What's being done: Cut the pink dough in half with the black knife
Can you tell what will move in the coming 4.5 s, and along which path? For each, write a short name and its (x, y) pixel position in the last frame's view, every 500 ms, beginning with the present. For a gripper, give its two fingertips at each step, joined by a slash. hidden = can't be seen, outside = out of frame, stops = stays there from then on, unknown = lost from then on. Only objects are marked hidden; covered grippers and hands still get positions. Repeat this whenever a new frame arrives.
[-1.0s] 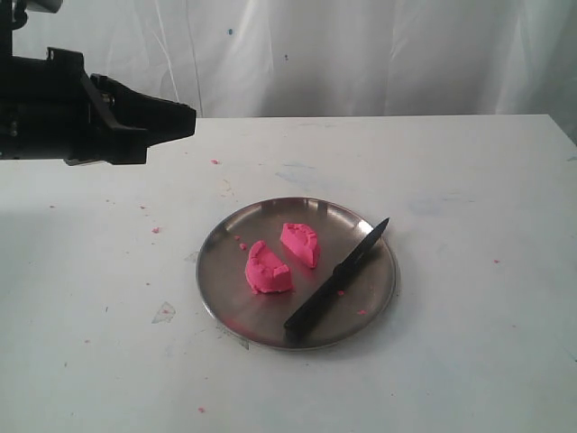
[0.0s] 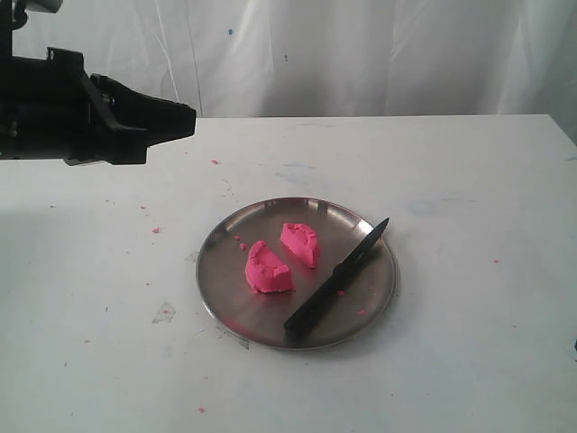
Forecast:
robot's left gripper: (190, 120)/(193, 121) (190, 120)/(193, 121) (183, 78)/(186, 79) outside outside outside outside stops
robot's right gripper: outside (575, 349)/(575, 349) stops

